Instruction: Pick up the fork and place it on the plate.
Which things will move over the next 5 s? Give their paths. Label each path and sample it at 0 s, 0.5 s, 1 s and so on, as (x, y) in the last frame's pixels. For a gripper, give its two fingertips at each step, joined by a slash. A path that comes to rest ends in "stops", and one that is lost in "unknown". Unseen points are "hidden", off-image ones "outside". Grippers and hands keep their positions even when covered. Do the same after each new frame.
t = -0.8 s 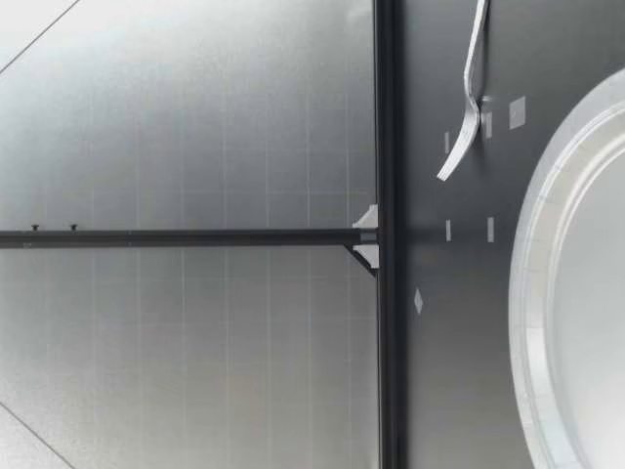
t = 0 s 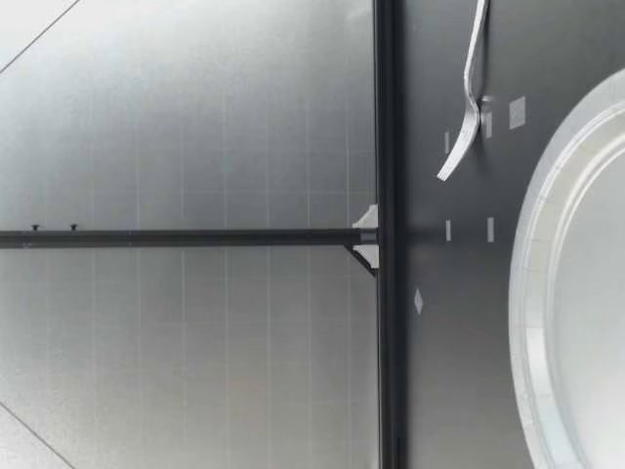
white plastic fork: (469, 82) (469, 82) (469, 82) (469, 82) (470, 82) (473, 81) (339, 153) (114, 273) (32, 382) (52, 448) (70, 457)
right gripper: outside outside (441, 71)/(432, 75) (461, 83)/(450, 87) (478, 74)/(468, 79) (486, 69)/(480, 73) outside outside outside outside outside
left gripper: outside outside outside outside outside outside outside (128, 435)/(86, 467) (96, 427)/(50, 465) (60, 422)/(22, 453) (54, 427)/(33, 441)

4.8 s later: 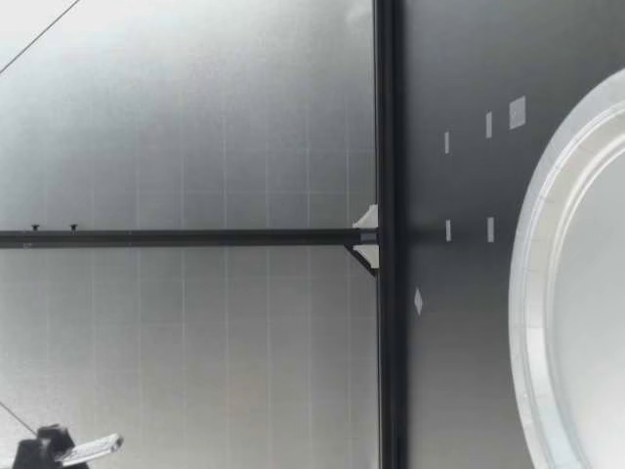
right gripper: outside outside outside (93, 274)/(120, 260) (128, 269)/(152, 254) (147, 269)/(169, 253) (156, 269)/(179, 252) (158, 270)/(182, 253) (132, 272)/(156, 258) (18, 285)/(46, 281) (0, 301)/(12, 298)

